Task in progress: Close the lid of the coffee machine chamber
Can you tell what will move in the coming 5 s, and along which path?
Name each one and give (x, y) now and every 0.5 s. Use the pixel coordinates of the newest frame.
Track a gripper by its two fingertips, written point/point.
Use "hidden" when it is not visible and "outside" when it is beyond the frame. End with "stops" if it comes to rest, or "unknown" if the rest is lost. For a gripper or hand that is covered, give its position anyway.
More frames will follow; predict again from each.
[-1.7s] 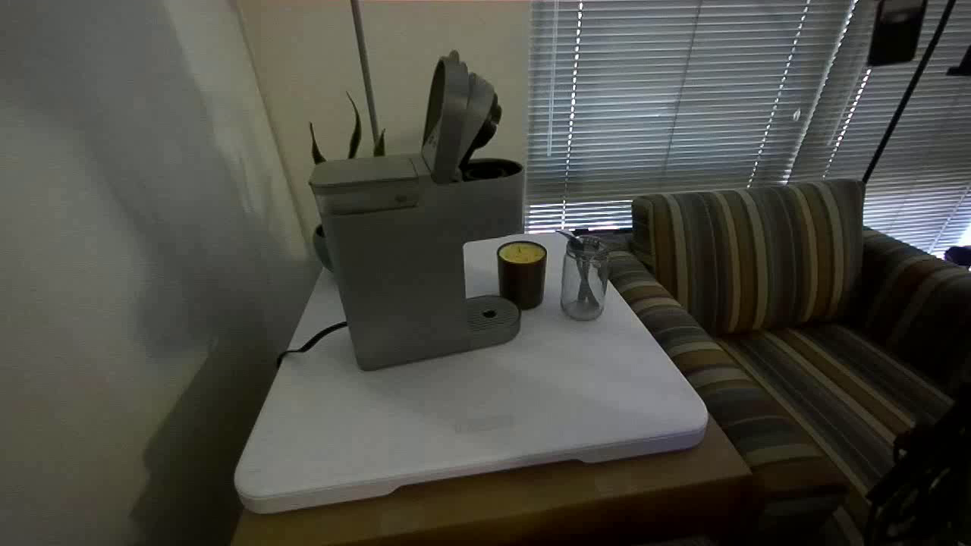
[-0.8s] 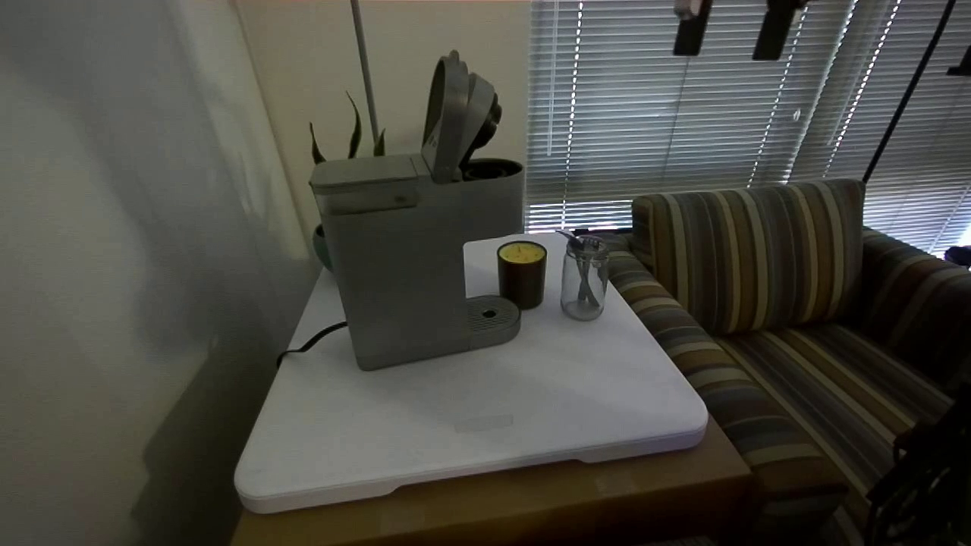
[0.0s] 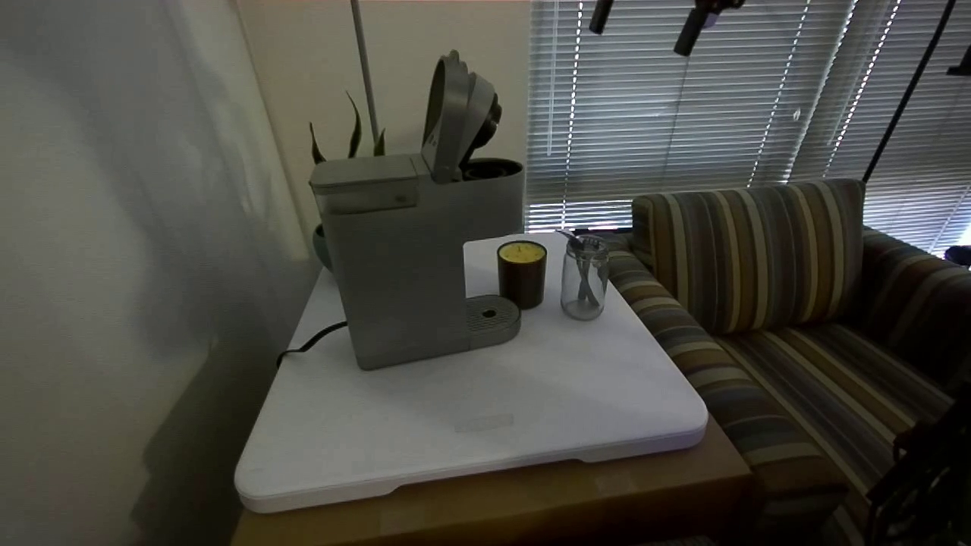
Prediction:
gripper: (671, 50)/(594, 30) (612, 54)/(545, 25) (609, 54)/(541, 22) (584, 29)/outside (495, 4)/outside (417, 3)/outside (378, 40)/(361, 30) (412, 70)/(411, 69) (428, 76)/(428, 76) (458, 85)/(458, 84) (454, 98)/(453, 98)

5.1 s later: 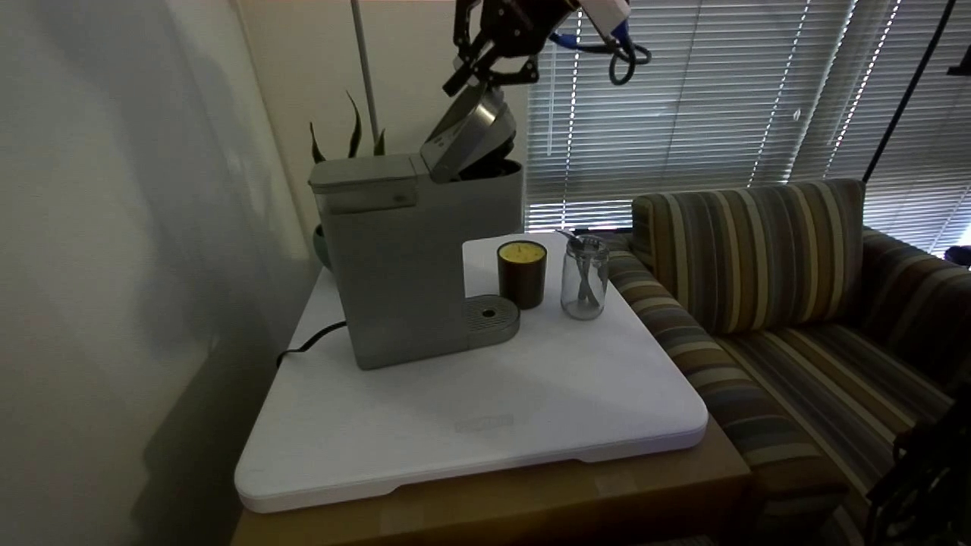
grey coffee machine lid: (470, 135) (471, 143) (472, 151) (472, 153) stops
gripper: (448, 95)/(447, 95) (462, 108)/(462, 108) (478, 131)/(478, 130) (471, 128)/(471, 127) (475, 135)/(475, 135) (485, 145)/(484, 144) (492, 158)/(492, 157) (483, 159)/(483, 159) (473, 162)/(473, 161) stops

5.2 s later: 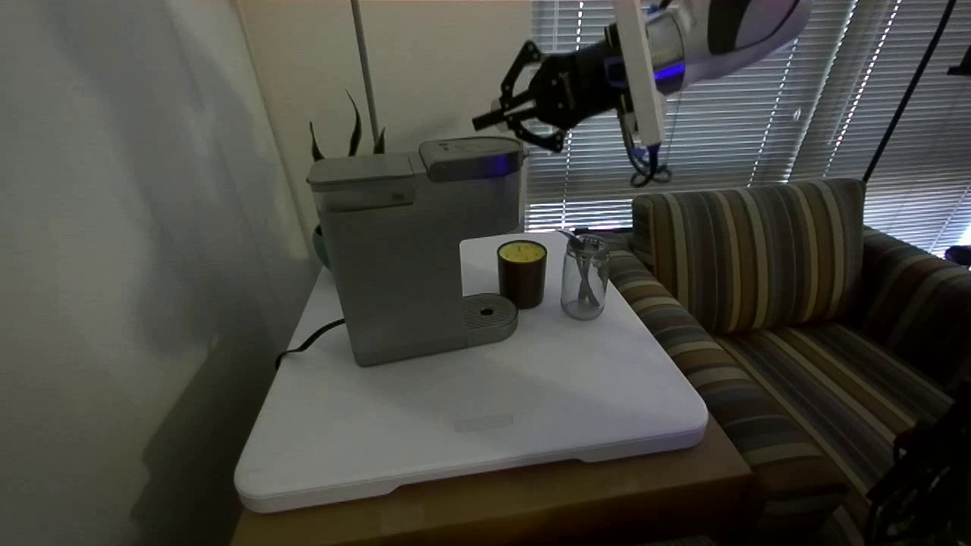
gripper: (475, 136)/(475, 136) (481, 39)/(480, 38) (522, 95)/(522, 94) (540, 161)/(540, 161) (548, 177)/(548, 177) (559, 137)/(559, 137) (534, 122)/(533, 122) (533, 128)/(533, 128) (532, 143)/(532, 143) (530, 151)/(529, 151) (530, 155)/(529, 155)

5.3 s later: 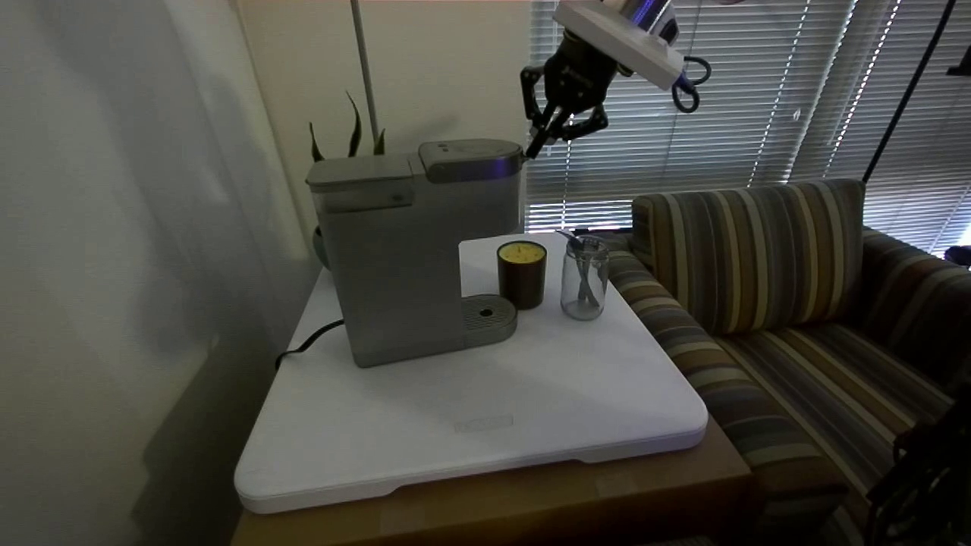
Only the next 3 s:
gripper: (529, 155)/(529, 155) (538, 141)/(538, 141) (543, 97)/(543, 96) (543, 48)/(543, 48) (546, 19)/(545, 19) (556, 14)/outside (575, 7)/outside

